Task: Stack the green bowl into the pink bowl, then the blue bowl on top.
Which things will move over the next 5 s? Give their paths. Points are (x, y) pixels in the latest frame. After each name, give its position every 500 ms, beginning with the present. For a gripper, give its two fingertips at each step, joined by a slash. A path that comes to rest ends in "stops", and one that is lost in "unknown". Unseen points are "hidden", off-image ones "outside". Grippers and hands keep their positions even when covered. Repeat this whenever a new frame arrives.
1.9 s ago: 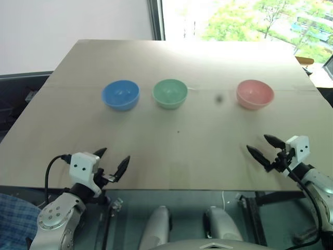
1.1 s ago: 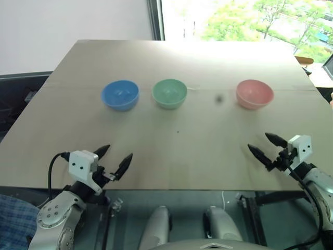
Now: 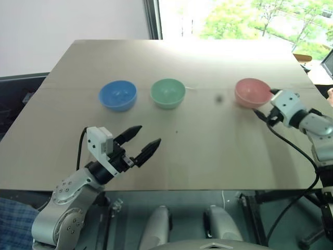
pink bowl: (254, 94) (256, 94) (258, 90) (213, 115) (193, 128) (194, 129) stops
left gripper: (142, 126)/(161, 139) (147, 129)/(165, 143) (146, 132)/(164, 146) (145, 136)/(163, 150) (144, 136)/(162, 151) (134, 135)/(153, 147) (124, 133)/(143, 143) (116, 132)/(137, 140) (122, 121)/(142, 132) (131, 98)/(149, 115) (136, 90)/(148, 109)
right gripper: (270, 91)/(252, 109) (249, 92)/(237, 109) (248, 100)/(244, 104) (210, 129)/(207, 136) (191, 141)/(188, 148) (183, 120)/(178, 133) (175, 99)/(169, 119) (171, 84)/(164, 107) (192, 81)/(183, 106) (237, 103)/(227, 128) (247, 107)/(235, 131)

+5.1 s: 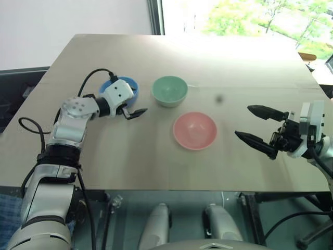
green bowl: (170, 93) (170, 93) (169, 92) (166, 88) (173, 86) (197, 104) (196, 117) (196, 127) stops
blue bowl: (119, 93) (119, 93) (119, 93) (119, 93) (119, 93) (119, 93) (119, 93) (119, 93) (119, 90) (120, 87) (120, 84)
left gripper: (136, 89)/(147, 109) (157, 94)/(160, 116) (165, 91)/(166, 110) (161, 101)/(162, 107) (168, 101)/(169, 106) (182, 114)/(183, 123) (183, 112)/(178, 126) (175, 106)/(166, 123) (153, 97)/(147, 115) (131, 87)/(127, 107) (122, 85)/(120, 102)
right gripper: (247, 107)/(235, 131) (252, 109)/(238, 131) (261, 113)/(245, 132) (264, 110)/(247, 130) (262, 110)/(245, 131) (257, 109)/(241, 130) (257, 110)/(241, 131) (257, 111)/(241, 133) (255, 109)/(240, 132) (253, 107)/(239, 130) (252, 106)/(238, 129)

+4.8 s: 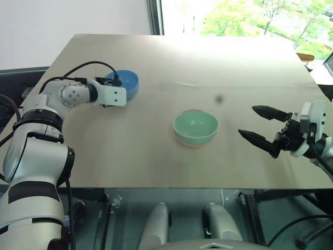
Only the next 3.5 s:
blue bowl: (121, 85) (120, 82) (119, 79) (139, 84) (181, 94) (198, 105) (201, 116) (201, 120)
left gripper: (121, 84)/(119, 103) (123, 87)/(122, 101) (124, 91)/(124, 98) (140, 99)/(141, 103) (172, 112)/(171, 117) (168, 120)/(170, 127) (142, 125)/(148, 135) (126, 129)/(135, 139)
right gripper: (252, 107)/(238, 130) (253, 106)/(239, 128) (254, 105)/(239, 126) (255, 104)/(240, 126) (254, 103)/(239, 124) (257, 109)/(243, 129) (263, 119)/(249, 138) (266, 126)/(253, 145)

